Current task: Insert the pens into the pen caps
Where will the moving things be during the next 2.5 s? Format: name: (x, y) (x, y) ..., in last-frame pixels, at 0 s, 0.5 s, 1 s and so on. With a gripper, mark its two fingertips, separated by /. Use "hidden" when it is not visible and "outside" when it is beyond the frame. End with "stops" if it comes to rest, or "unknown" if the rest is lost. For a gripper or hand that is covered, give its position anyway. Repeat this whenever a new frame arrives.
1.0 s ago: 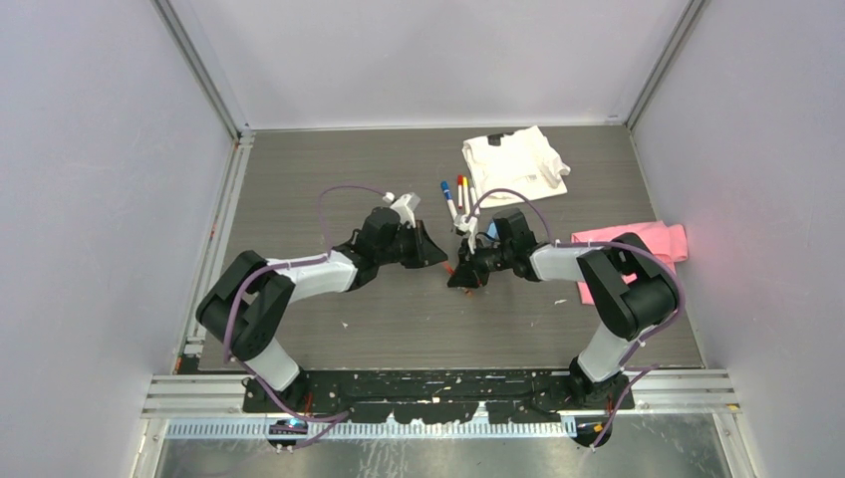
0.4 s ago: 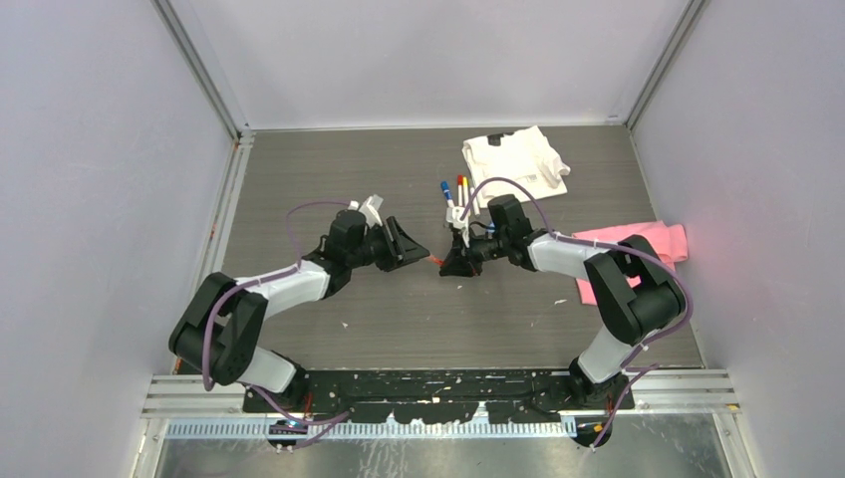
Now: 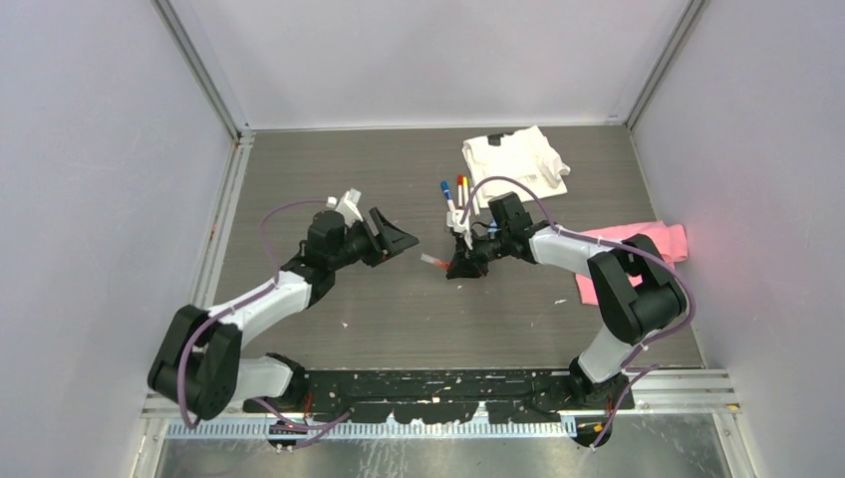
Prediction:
red pen with clear cap: (442, 264) (467, 229) (458, 232) stops
robot's left gripper: (402, 248)/(416, 239) (346, 232)/(370, 224) (337, 250)/(362, 239) (336, 252)/(363, 243) (326, 205)/(361, 202) (307, 149)/(345, 146)
robot's right gripper: (447, 275)/(447, 271) (463, 238)/(465, 236) (449, 236)/(453, 235) (450, 238)/(460, 234) (508, 176)/(541, 159) (589, 105)/(634, 102)

